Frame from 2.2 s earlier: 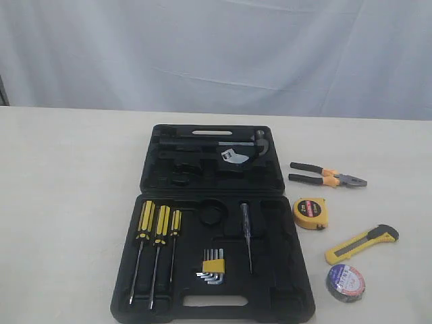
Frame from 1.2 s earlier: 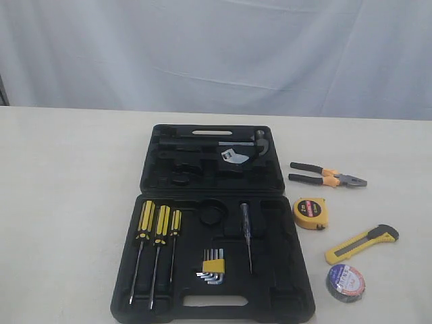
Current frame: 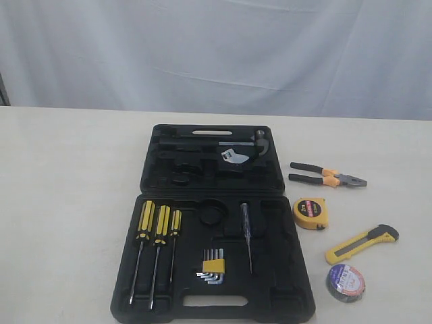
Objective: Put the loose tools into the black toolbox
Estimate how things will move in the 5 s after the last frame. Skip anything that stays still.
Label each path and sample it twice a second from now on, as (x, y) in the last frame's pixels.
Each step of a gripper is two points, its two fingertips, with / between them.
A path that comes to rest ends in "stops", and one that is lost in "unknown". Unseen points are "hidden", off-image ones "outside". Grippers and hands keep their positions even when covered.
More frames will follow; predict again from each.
roll of electrical tape: (346, 283) (346, 283) (346, 283) (346, 283) (346, 283) (347, 283) (352, 285) (343, 221) (251, 182) (216, 200) (211, 204)
robot's right gripper: outside (414, 271)/outside (371, 271)/(398, 274) (350, 255)/(402, 261) (332, 279)/(381, 280) (320, 288)/(367, 288) (329, 295)/(367, 294) (316, 221)/(355, 221) (217, 177)/(250, 173) (196, 209)/(228, 200) (194, 211)/(225, 203)

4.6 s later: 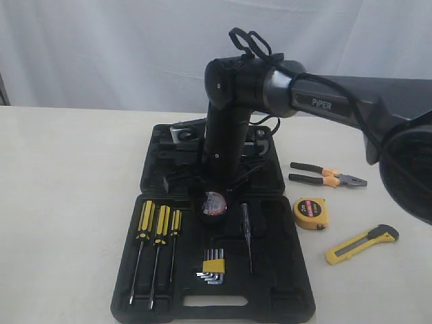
robot's right gripper: (196, 214)/(227, 205) (193, 210)/(224, 202) (194, 219)/(225, 211) (191, 220)/(225, 211) (190, 193)/(223, 183) (208, 179)/(208, 178) (223, 210)/(223, 210) (216, 219)/(216, 219) (210, 212)/(210, 212) (208, 214)/(209, 214) (207, 209)/(207, 208)

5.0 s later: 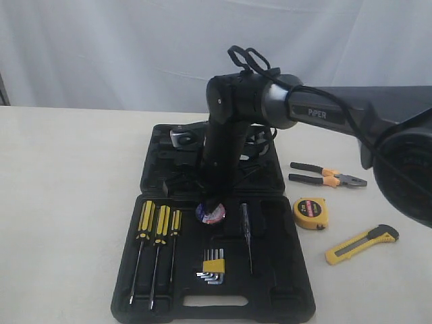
yellow utility knife: (362, 244) (362, 244) (362, 244) (362, 244) (362, 244) (362, 244) (362, 244) (361, 245) (364, 250) (378, 246) (364, 242)
robot's right gripper: (207, 209)/(207, 208) (223, 172)/(223, 172) (320, 146)/(320, 146) (357, 217)/(357, 217) (338, 221)/(372, 233) (347, 228)/(395, 245) (334, 238)/(377, 258) (346, 241)/(372, 252) (356, 252)/(375, 256) (368, 260)/(389, 262) (323, 198)/(344, 199)

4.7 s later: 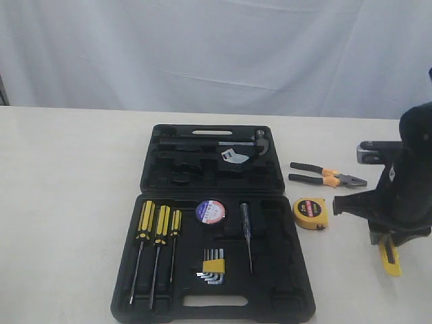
yellow utility knife: (386, 242) (350, 242) (313, 243) (277, 243) stops
robot's right gripper: (373, 238)/(395, 240) (285, 200)/(305, 200) (270, 236)/(288, 235) (262, 242)/(289, 241) (260, 234)/(292, 232) (261, 209)/(293, 207) (319, 198)/(354, 201) (315, 191)/(348, 194) (304, 203)/(334, 205) (298, 201)/(337, 202) (296, 197)/(335, 198)

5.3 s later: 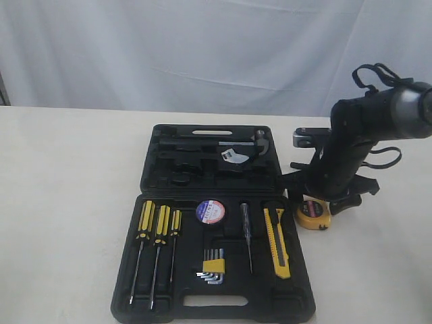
yellow tape measure: (313, 214) (314, 214) (307, 190) (294, 146) (251, 171) (259, 162) (259, 170) (258, 172) (257, 174) (257, 176) (261, 178)
robot's right gripper: (294, 208)/(332, 209) (293, 212)/(331, 214) (296, 197)/(331, 198) (277, 130)/(311, 133) (233, 172)/(266, 172) (241, 164)/(272, 161) (240, 175)/(271, 175) (239, 176)/(270, 175) (238, 167)/(272, 167) (242, 166)/(276, 165) (251, 165)/(283, 162)

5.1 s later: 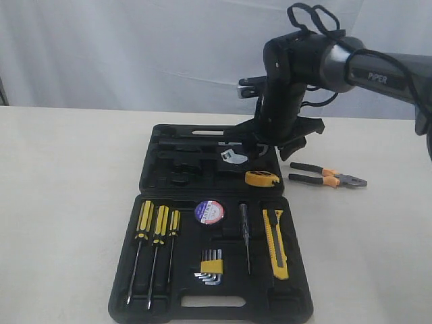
robot's right gripper: (251, 160)/(283, 156) (268, 164)/(276, 163) (265, 176)/(265, 175) (251, 186)/(251, 186) (255, 165)/(255, 165) (255, 171)/(255, 171) (252, 170)/(252, 170) (261, 166)/(261, 166) (263, 172)/(263, 172) (260, 178)/(260, 178) (256, 174)/(256, 174)

